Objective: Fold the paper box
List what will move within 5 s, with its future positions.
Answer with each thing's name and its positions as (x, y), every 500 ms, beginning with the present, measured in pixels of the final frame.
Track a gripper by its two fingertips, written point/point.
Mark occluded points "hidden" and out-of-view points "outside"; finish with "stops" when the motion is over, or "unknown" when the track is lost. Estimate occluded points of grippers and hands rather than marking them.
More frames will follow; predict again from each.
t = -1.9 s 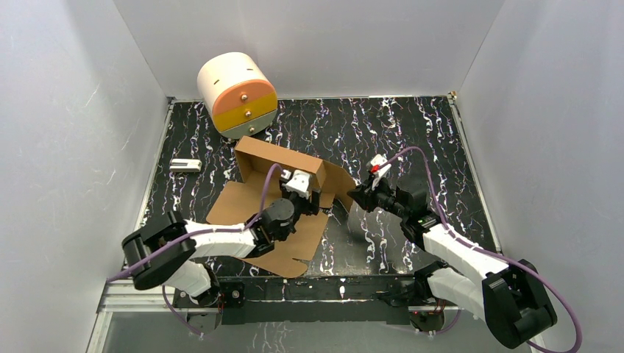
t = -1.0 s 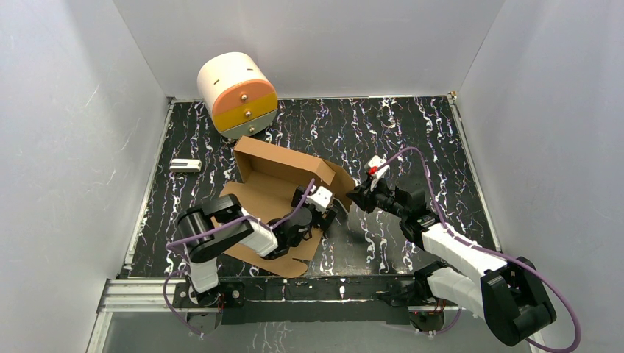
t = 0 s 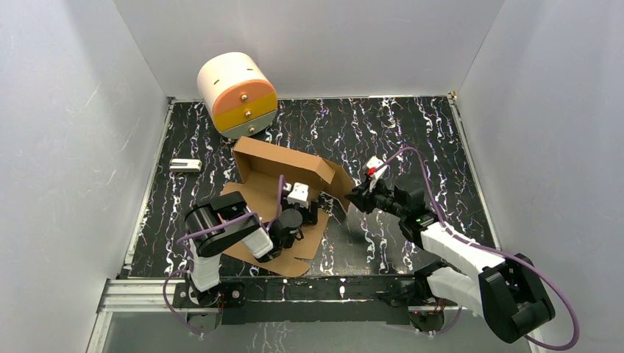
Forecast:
robot's left gripper: (299, 195)/(316, 200) (301, 197)/(317, 201) (300, 197)/(316, 200) (300, 196)/(312, 198) (302, 197)/(313, 198) (299, 198)/(312, 200) (285, 189)/(302, 190) (263, 182)/(278, 176) (260, 177)/(266, 166) (263, 165)/(266, 155) (267, 158)/(267, 157)
robot's right gripper: (345, 194)/(347, 191) (346, 189)/(356, 179) (361, 167)/(375, 159) (341, 181)/(350, 171) (329, 186)/(335, 175) (323, 186)/(329, 176) (322, 188)/(328, 177) (321, 193)/(328, 181) (321, 195)/(328, 183) (320, 197)/(327, 184) (315, 204)/(324, 188)

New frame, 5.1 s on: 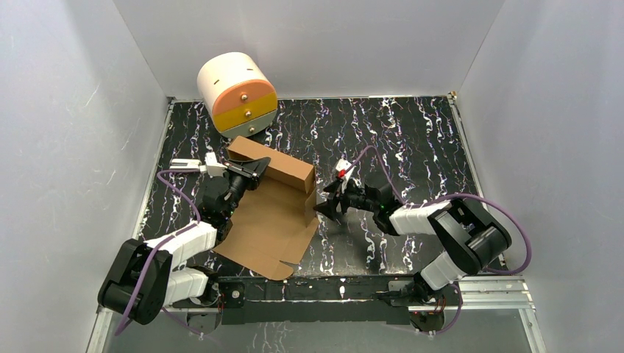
brown cardboard box: (265, 204) (265, 204) (268, 207) (275, 215) (282, 217) (289, 218) (293, 225) (296, 232) stops
robot's left gripper: (267, 158)/(268, 157) (270, 159)/(270, 158) (271, 162)/(271, 162) (276, 167)/(276, 167) (280, 174)/(280, 172) (268, 182)/(276, 175) (256, 149)/(279, 148) (285, 153)/(305, 156) (291, 163)/(309, 165) stops
robot's right gripper: (314, 205)/(323, 188) (307, 200)/(318, 183) (302, 193)/(316, 178) (305, 179)/(317, 170) (312, 172)/(320, 166) (315, 168)/(322, 163) (311, 172)/(316, 166) (309, 175)/(314, 170) (310, 176)/(315, 171) (313, 187)/(321, 178) (317, 189)/(323, 182)

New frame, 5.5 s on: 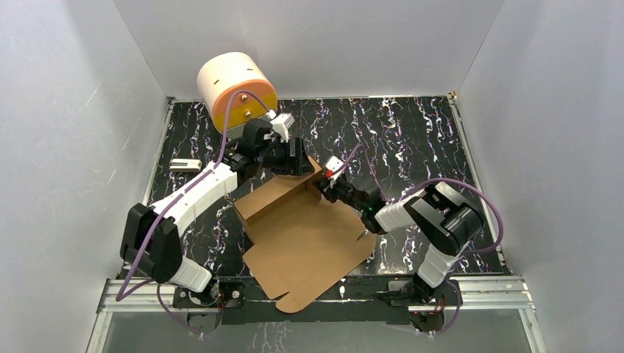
brown cardboard box: (303, 233) (309, 228) (312, 223) (313, 219) (315, 216) (316, 216) stops
robot's left gripper: (297, 168)/(314, 170) (300, 168)/(316, 169) (295, 167)/(312, 167) (295, 168)/(311, 167) (295, 168)/(311, 167) (292, 169)/(310, 168) (292, 169)/(310, 168) (286, 167)/(306, 166) (265, 155)/(289, 158) (282, 159)/(306, 172) (283, 161)/(297, 173)
robot's right gripper: (313, 181)/(316, 177) (317, 172)/(319, 171) (320, 164)/(324, 163) (321, 162)/(325, 161) (320, 161)/(326, 160) (315, 157)/(326, 154) (317, 155)/(324, 153) (314, 157)/(329, 152) (324, 166)/(348, 156) (351, 179)/(378, 172) (362, 184)/(389, 180)

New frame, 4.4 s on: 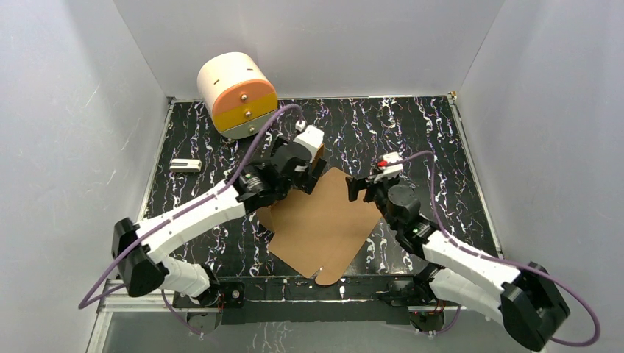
brown cardboard box: (316, 211) (316, 211) (315, 212) (308, 184) (301, 183) (295, 183) (293, 183) (294, 183) (298, 185) (302, 186) (306, 186)
robot's left gripper: (284, 159)/(309, 172) (283, 160)/(300, 174) (280, 161)/(283, 163) (249, 168)/(250, 169) (253, 198)/(257, 197) (243, 190)/(261, 182) (215, 167)/(243, 164) (200, 172)/(227, 166) (199, 172)/(226, 166) (202, 167)/(229, 164) (214, 163)/(240, 167)
robot's right gripper: (348, 176)/(374, 169) (362, 183)/(389, 179) (365, 184)/(392, 179) (367, 171)/(396, 162) (347, 167)/(374, 154) (327, 159)/(351, 142) (301, 152)/(323, 136) (301, 150)/(308, 144) (304, 142)/(304, 142) (297, 149)/(297, 149) (311, 162)/(315, 141)

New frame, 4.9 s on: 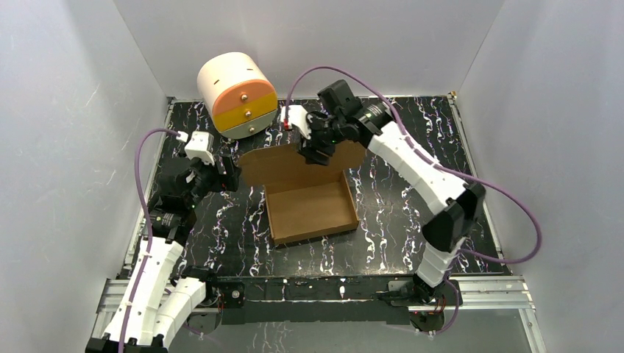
robot's left gripper: (213, 164)/(240, 167) (221, 155)/(247, 163) (234, 154)/(253, 161) (247, 155)/(252, 157) (260, 156)/(261, 156) (262, 147)/(263, 147) (263, 144)/(266, 144) (252, 144)/(271, 147) (228, 147)/(253, 154) (237, 150)/(258, 160) (241, 149)/(258, 159)
robot's right gripper: (306, 162)/(308, 143) (348, 145)/(361, 122) (356, 142)/(368, 125) (354, 140)/(358, 133) (360, 138)/(360, 138) (357, 139)/(357, 139) (357, 137)/(357, 137) (349, 138)/(365, 130) (359, 147)/(379, 131) (359, 155)/(374, 138) (359, 151)/(364, 145)

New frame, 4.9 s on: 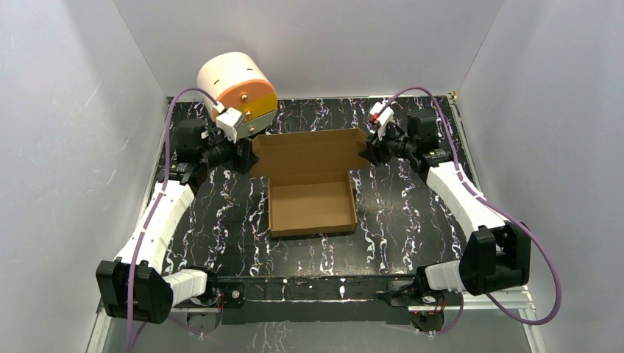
robot's left gripper: (240, 148)/(258, 158) (251, 155)/(254, 157) (261, 156)/(263, 156) (266, 154)/(268, 155) (268, 153)/(270, 153) (267, 160)/(269, 160) (269, 166)/(271, 166) (272, 183)/(275, 182) (260, 197)/(273, 195) (229, 185)/(254, 182) (237, 139)/(264, 137)
robot's right gripper: (359, 152)/(365, 144) (360, 150)/(361, 150) (355, 152)/(355, 152) (354, 152)/(355, 152) (352, 144)/(353, 144) (352, 149)/(353, 149) (350, 156)/(352, 156) (348, 168)/(351, 168) (339, 184)/(360, 181) (346, 174)/(374, 166) (340, 146)/(369, 135)

